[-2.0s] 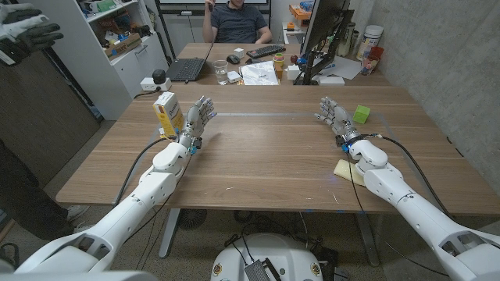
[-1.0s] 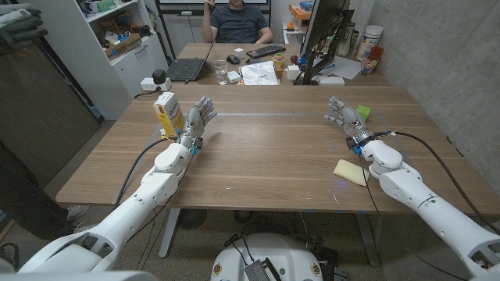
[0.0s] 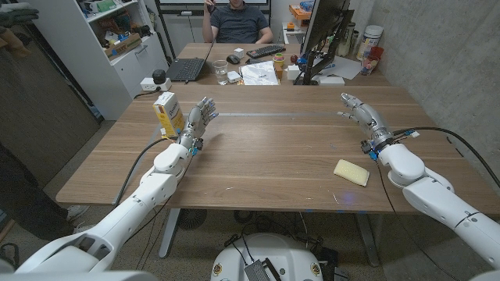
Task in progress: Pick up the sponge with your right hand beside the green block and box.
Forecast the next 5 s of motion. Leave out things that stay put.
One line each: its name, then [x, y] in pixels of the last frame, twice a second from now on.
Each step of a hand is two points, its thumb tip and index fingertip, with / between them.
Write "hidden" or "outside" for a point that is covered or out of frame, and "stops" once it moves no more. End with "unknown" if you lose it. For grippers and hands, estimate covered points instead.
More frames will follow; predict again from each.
left robot hand: [219, 114]/[206, 97] [219, 113]/[206, 97] [221, 113]/[209, 95] [224, 111]/[212, 95] [227, 110]/[215, 94] [229, 111]/[217, 94] [231, 111]/[219, 93] stops
right robot hand: [337, 113]/[342, 94] [346, 111]/[348, 91] [347, 104]/[351, 92] [347, 108]/[355, 95] [345, 118]/[357, 99] [343, 128]/[357, 102] [340, 138]/[353, 108] [341, 146]/[351, 116] [343, 155]/[351, 126] [343, 163]/[349, 133] [340, 168]/[345, 138]

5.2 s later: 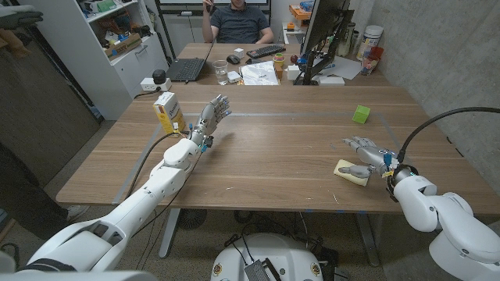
yellow sponge: [352, 173] [352, 173] [352, 173] [352, 173] [352, 173] [351, 173] [350, 176] [350, 180] [348, 175] [345, 160] [344, 148]
right robot hand: [338, 169]/[343, 140] [337, 173]/[340, 144] [337, 177]/[337, 149] [337, 180]/[335, 154] [337, 181]/[336, 156] [337, 180]/[334, 157] [337, 177]/[333, 161] [339, 170]/[335, 164] [339, 160]/[335, 159] [340, 146]/[336, 145] [342, 134]/[338, 134]

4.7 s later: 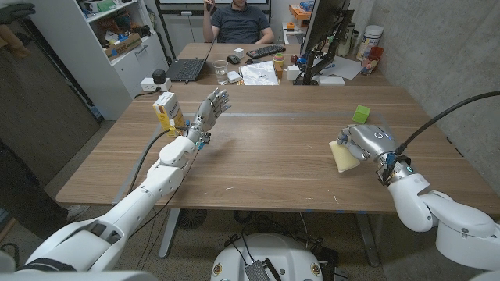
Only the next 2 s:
yellow sponge: [345, 155] [344, 144] [344, 135] [344, 127] [343, 123]
right robot hand: [341, 141]/[337, 140] [342, 130]/[338, 130] [343, 122]/[339, 121] [344, 114]/[339, 114] [343, 111]/[339, 111]

